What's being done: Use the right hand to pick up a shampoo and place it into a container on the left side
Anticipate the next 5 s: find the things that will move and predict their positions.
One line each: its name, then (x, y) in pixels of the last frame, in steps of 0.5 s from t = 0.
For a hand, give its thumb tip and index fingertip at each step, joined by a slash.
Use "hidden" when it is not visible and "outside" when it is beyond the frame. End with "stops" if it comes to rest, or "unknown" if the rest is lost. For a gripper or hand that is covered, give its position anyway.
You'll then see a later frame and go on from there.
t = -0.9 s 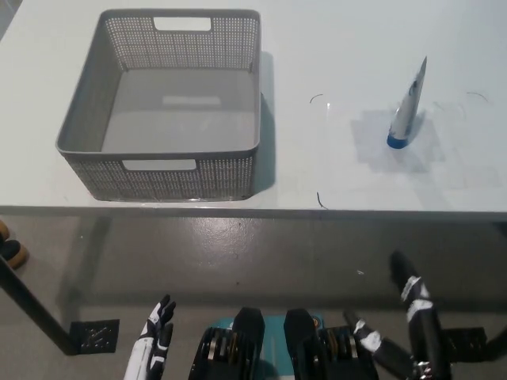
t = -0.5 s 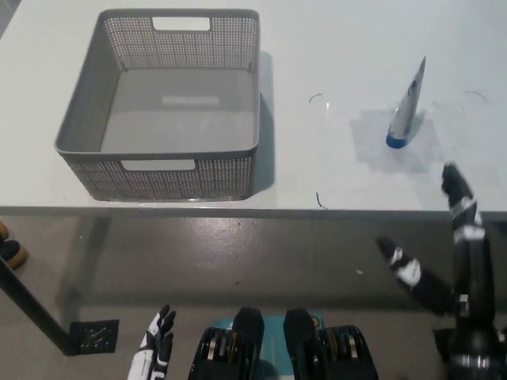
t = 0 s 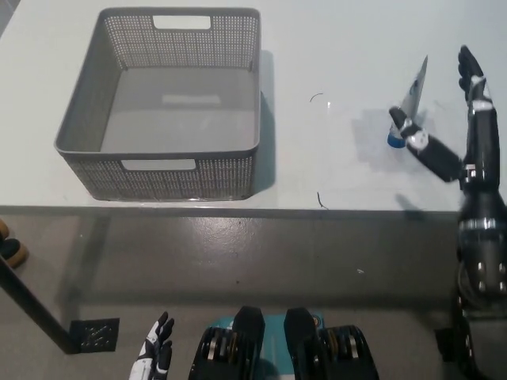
white shampoo tube with blue cap: (407, 109) (407, 109) (407, 109) (407, 109) (407, 109) (400, 107) (405, 114) (414, 104) (408, 44) (366, 9) (328, 2)
right robot hand: (393, 111)/(464, 47) (389, 75)/(450, 32) (398, 85)/(449, 56) (398, 110)/(445, 87) (382, 112)/(429, 89) (375, 101)/(408, 81) (385, 93)/(396, 76) (396, 73)/(395, 55) (389, 15)/(392, 8) (352, 0)/(355, 0) (311, 0)/(315, 0)

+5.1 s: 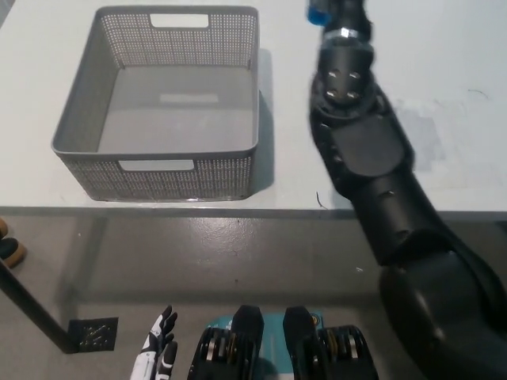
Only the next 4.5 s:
white shampoo tube with blue cap: (321, 2) (219, 25) (199, 63) (213, 126) (216, 144) stops
left robot hand: (174, 342)/(176, 313) (174, 341)/(175, 312) (173, 338)/(176, 309) (174, 333)/(178, 304) (176, 328)/(180, 298) (176, 328)/(181, 298) (177, 330)/(181, 300) (176, 330)/(180, 301) (178, 320)/(184, 291) (171, 319)/(176, 293)
right robot hand: (303, 0)/(307, 0) (178, 0)/(179, 0) (162, 35)/(157, 11) (177, 64)/(177, 42) (157, 76)/(192, 36) (177, 15)/(217, 6) (279, 42)/(331, 23) (359, 145)/(420, 79) (364, 288)/(410, 231) (357, 332)/(396, 287)

